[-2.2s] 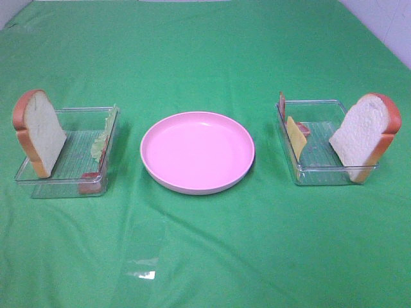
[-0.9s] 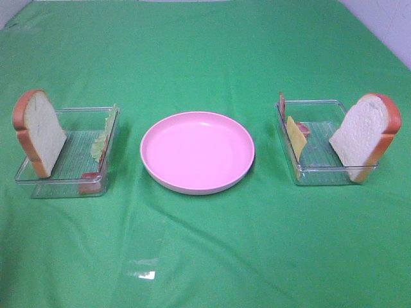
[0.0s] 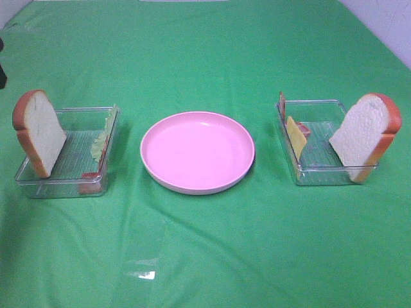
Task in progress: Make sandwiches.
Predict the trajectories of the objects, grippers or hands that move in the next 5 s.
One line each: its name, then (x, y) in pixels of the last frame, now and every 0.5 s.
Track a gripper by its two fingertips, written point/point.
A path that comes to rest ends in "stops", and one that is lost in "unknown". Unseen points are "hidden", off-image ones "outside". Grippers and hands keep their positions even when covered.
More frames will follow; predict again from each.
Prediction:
white bread slice: (39, 133) (39, 133) (39, 133) (39, 134) (36, 106) (42, 44) (106, 20) (184, 78) (215, 120) (210, 128) (210, 137)
left gripper: (0, 93)/(4, 88) (29, 118)/(47, 114) (30, 118)/(46, 115) (29, 118)/(43, 114) (23, 90)/(38, 86) (14, 41)/(29, 37) outside outside (203, 103)/(217, 99) (198, 111)/(213, 107) (191, 119)/(220, 112)

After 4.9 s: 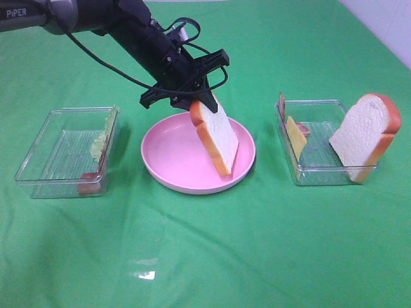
white bread slice: (215, 133) (200, 146) (194, 152) stops
green lettuce leaf: (104, 135) (104, 135) (104, 135) (104, 135) (104, 135) (104, 135) (104, 135) (104, 135) (104, 124) (105, 110) (101, 61)
left gripper: (202, 117)/(216, 112) (173, 107)/(222, 97) (164, 90)/(220, 80) outside (62, 56)/(126, 57) (73, 93)/(134, 94) (85, 123)/(138, 123) (101, 123)/(125, 123) (105, 112)/(117, 112) (105, 98)/(110, 98) (99, 43)/(103, 43)

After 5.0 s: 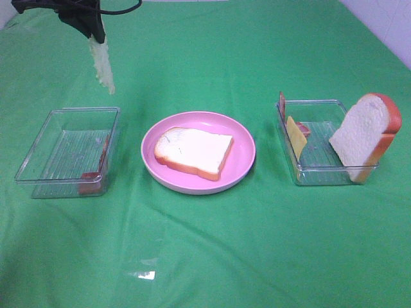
green lettuce leaf: (101, 61) (175, 73) (222, 123) (211, 133) (199, 143) (190, 151) stops
left gripper: (99, 43)/(103, 43) (175, 57)/(179, 56) (223, 110)/(228, 107) (205, 107)/(225, 103) (186, 103)/(223, 98) (166, 90)/(218, 84) (143, 36)/(201, 29) (108, 21)/(172, 19) (68, 49)/(140, 50) (54, 86)/(129, 87) (60, 118)/(133, 118)

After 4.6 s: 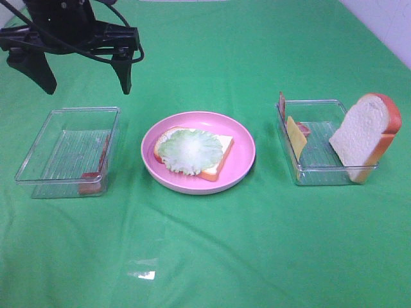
bacon strip: (97, 170) (97, 170) (97, 170) (97, 170) (97, 170) (96, 163) (101, 134) (132, 101) (167, 84) (214, 112) (235, 135)
left gripper: (51, 94)/(127, 94) (62, 125)/(134, 124) (72, 142)/(134, 142) (80, 152)/(129, 153) (89, 162)/(122, 163) (99, 156)/(104, 156) (96, 129)/(100, 129) (126, 94)/(131, 93) (162, 75)/(166, 73) (212, 101)/(216, 98) (228, 127)/(233, 124)

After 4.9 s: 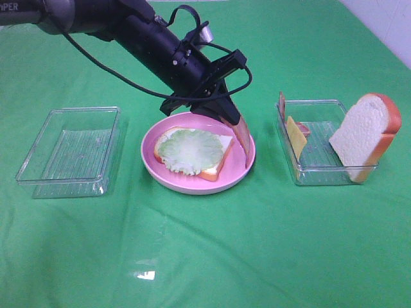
bacon strip: (240, 133) (221, 140) (203, 147) (198, 149) (193, 150) stops
left gripper: (235, 125)/(240, 122) (210, 132)/(214, 130) (184, 140)/(189, 138) (179, 141)/(184, 139) (148, 116)/(199, 121) (120, 72)/(176, 83) (49, 24)/(118, 46) outside outside outside outside

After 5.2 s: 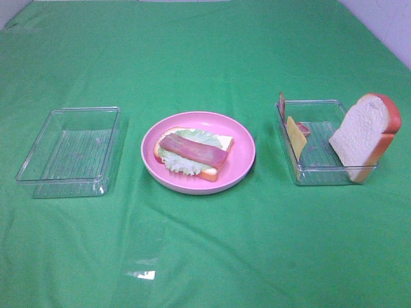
right gripper: outside outside outside outside outside outside outside outside outside (291, 64)/(349, 57) (265, 93)/(315, 90)

